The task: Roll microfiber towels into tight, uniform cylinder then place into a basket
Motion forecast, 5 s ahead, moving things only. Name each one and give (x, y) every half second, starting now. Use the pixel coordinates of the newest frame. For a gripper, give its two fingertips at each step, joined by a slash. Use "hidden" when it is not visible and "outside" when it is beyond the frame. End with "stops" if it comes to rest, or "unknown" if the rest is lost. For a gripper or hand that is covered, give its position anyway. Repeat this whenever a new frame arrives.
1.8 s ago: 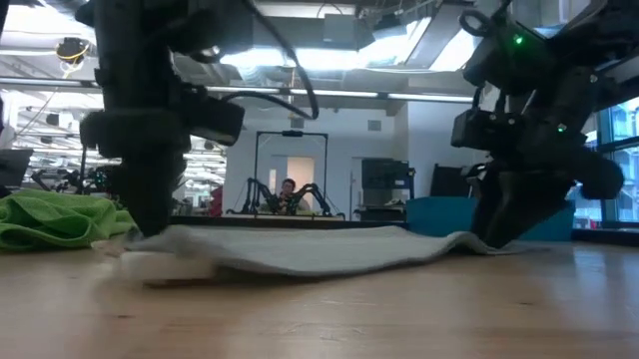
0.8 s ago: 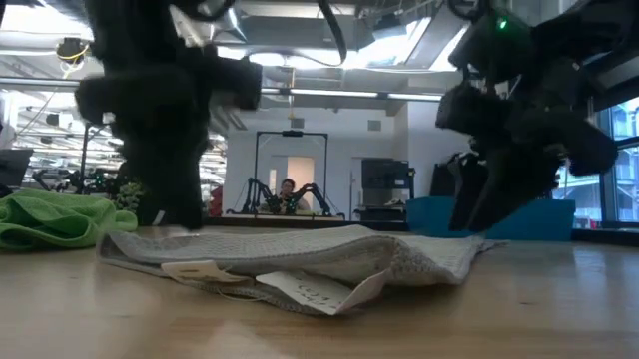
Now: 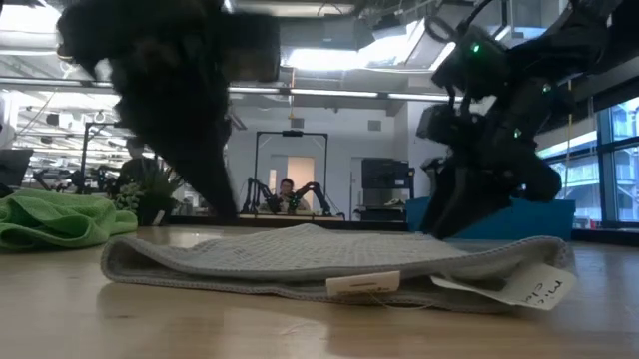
gray microfiber towel: (334, 265) (334, 265) (361, 267) (360, 264) (359, 263) (359, 263) (337, 260) (341, 238) (344, 238) (344, 245) (349, 254)
robot's left gripper: (236, 213)/(235, 211) (222, 236)/(220, 238) (224, 260)/(223, 262) (249, 192)/(249, 192) (260, 155)/(261, 154) (265, 149)/(266, 148) (268, 146)/(269, 145) (265, 145)/(266, 144) (263, 139)/(264, 138) stops
robot's right gripper: (436, 234)/(422, 229) (470, 204)/(440, 205) (447, 258)/(424, 253) (473, 211)/(440, 207) (631, 201)/(538, 187) outside/(538, 264) (538, 306)/(526, 301) (470, 181)/(467, 181) (454, 167)/(452, 167) (485, 185)/(476, 185) (530, 223)/(471, 215)

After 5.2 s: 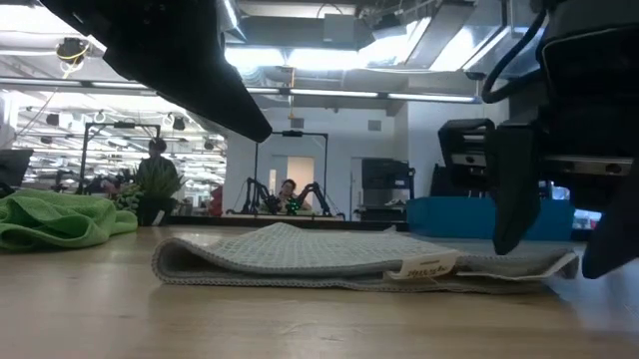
gray microfiber towel: (352, 259) (347, 259) (321, 258) (295, 253) (323, 237) (318, 221) (329, 223) (340, 224) (351, 225) stops
robot's left gripper: (266, 137)/(267, 135) (267, 135)/(268, 134) (267, 135)/(268, 133) (270, 133)/(271, 130) (271, 131)/(272, 128) (269, 130)/(270, 127) (270, 129)/(271, 126) (270, 129)/(271, 126) (270, 129)/(271, 126) (277, 134)/(280, 131) (304, 184)/(310, 184)
robot's right gripper: (582, 267)/(499, 246) (555, 302)/(478, 275) (484, 321)/(454, 307) (444, 285)/(442, 284) (396, 198)/(396, 198) (358, 194)/(358, 194) (355, 194)/(355, 194) (356, 181)/(356, 181) (362, 194)/(364, 193) (358, 192)/(366, 186) (388, 197)/(387, 196)

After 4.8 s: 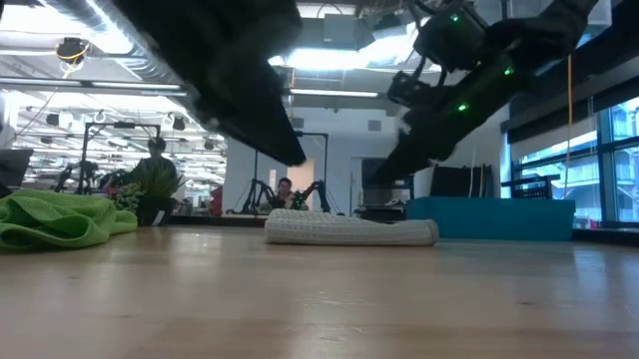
gray microfiber towel: (349, 229) (349, 230) (337, 236) (290, 249) (286, 249) (286, 249) (286, 249) (285, 249) (284, 249) (277, 247) (262, 246)
robot's left gripper: (298, 165)/(304, 164) (300, 217)/(305, 219) (267, 248)/(270, 249) (138, 281)/(129, 279) (179, 198)/(169, 196) (190, 188)/(179, 188) (180, 203)/(164, 202) (170, 205)/(150, 205) (164, 225)/(143, 229) (174, 223)/(153, 229) (176, 232)/(158, 242)
robot's right gripper: (375, 183)/(378, 182) (398, 234)/(396, 230) (409, 245)/(406, 247) (444, 207)/(429, 220) (467, 165)/(429, 172) (488, 191)/(437, 183) (481, 177)/(430, 170) (464, 276)/(414, 254) (420, 292)/(397, 275) (400, 283)/(399, 282) (372, 263)/(371, 263)

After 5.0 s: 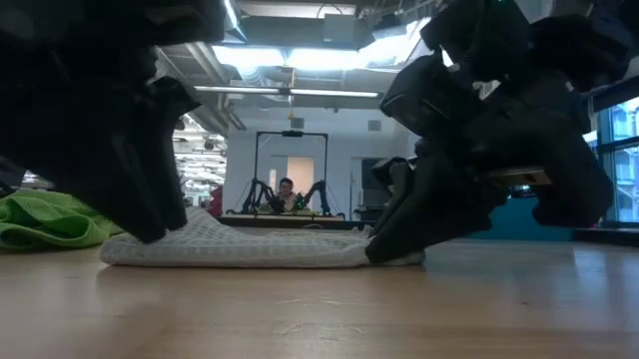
gray microfiber towel: (262, 246) (263, 246) (269, 244) (266, 244) (276, 240) (286, 236) (296, 232) (304, 229) (313, 225) (321, 221) (312, 225)
robot's left gripper: (176, 232)/(158, 242) (178, 249)/(163, 266) (180, 247)/(170, 262) (158, 258)/(158, 259) (216, 204)/(216, 204) (212, 203)/(212, 203) (234, 206)/(234, 206) (254, 221)/(254, 221) (259, 239)/(259, 239) (257, 241)/(257, 241) (255, 242)/(255, 242)
robot's right gripper: (372, 263)/(371, 263) (371, 263)/(370, 262) (369, 261)/(368, 261) (372, 263)/(370, 263) (373, 265)/(372, 264) (373, 265)/(372, 265) (373, 266)/(372, 265) (373, 266)/(372, 265) (379, 249)/(378, 249) (364, 186)/(363, 187) (359, 205)/(359, 205)

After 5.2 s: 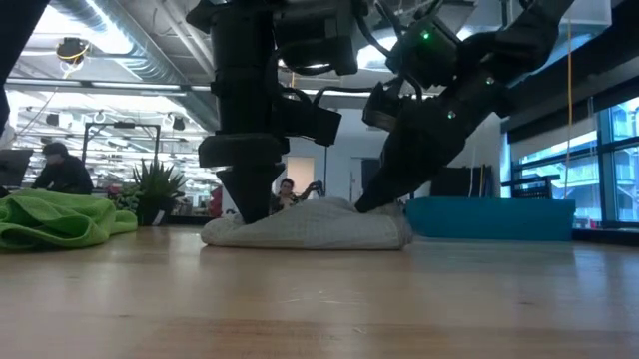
robot's left gripper: (256, 241)/(256, 241) (262, 239)/(262, 240) (269, 205)/(269, 205) (247, 235)/(247, 235) (245, 237)/(245, 237) (244, 239)/(244, 239) (252, 241)/(252, 241) (253, 243)/(253, 243) (252, 243)/(252, 244) (244, 203)/(245, 208) (255, 197)/(256, 199)
robot's right gripper: (359, 209)/(359, 210) (361, 236)/(361, 236) (364, 240)/(364, 240) (366, 241)/(365, 241) (362, 238)/(361, 238) (364, 224)/(363, 224) (381, 170)/(370, 175) (365, 248)/(354, 243) (365, 256)/(353, 252) stops

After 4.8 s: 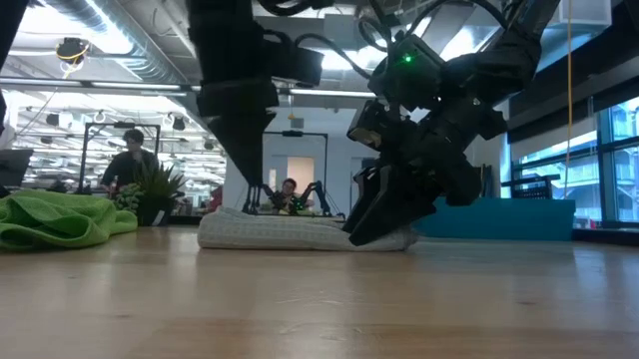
gray microfiber towel: (306, 232) (306, 232) (306, 232) (306, 232) (305, 232) (305, 225) (309, 219) (314, 223) (320, 227) (322, 229) (330, 222)
robot's left gripper: (256, 182)/(257, 185) (248, 199)/(248, 202) (239, 210)/(237, 216) (221, 246)/(218, 255) (221, 239)/(221, 240) (243, 219)/(243, 219) (261, 183)/(261, 183) (270, 192)/(270, 192) (284, 216)/(284, 216) (283, 232)/(283, 232) (281, 234)/(281, 235)
robot's right gripper: (364, 255)/(352, 251) (363, 254)/(352, 251) (361, 252)/(350, 250) (360, 251)/(349, 249) (360, 251)/(349, 249) (361, 252)/(350, 249) (360, 251)/(349, 249) (360, 251)/(349, 249) (359, 250)/(348, 248) (355, 247)/(348, 247) (360, 208)/(359, 212)

